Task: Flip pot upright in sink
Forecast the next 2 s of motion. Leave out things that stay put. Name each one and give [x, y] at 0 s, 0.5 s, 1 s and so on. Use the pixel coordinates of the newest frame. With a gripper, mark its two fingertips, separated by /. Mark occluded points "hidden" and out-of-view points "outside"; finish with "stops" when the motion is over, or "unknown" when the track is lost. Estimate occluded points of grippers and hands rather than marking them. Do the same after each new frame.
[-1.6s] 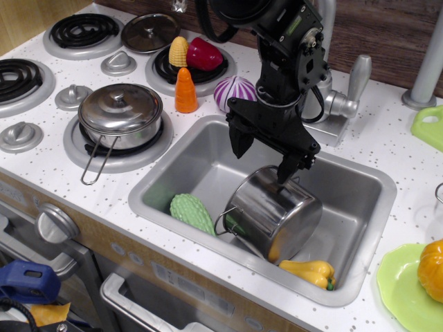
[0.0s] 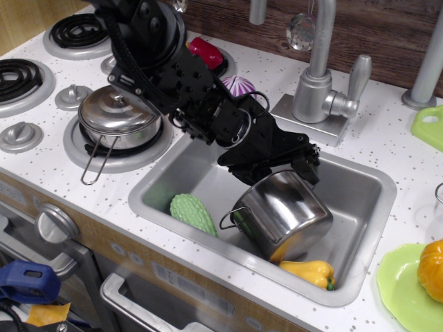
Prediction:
steel pot: [281, 216] [284, 216] [280, 217] [284, 220] [291, 225]
black robot gripper: [269, 192]/[314, 183] [271, 193]/[321, 187] [267, 188]/[306, 184] [278, 189]/[303, 187] [295, 195]/[311, 194]

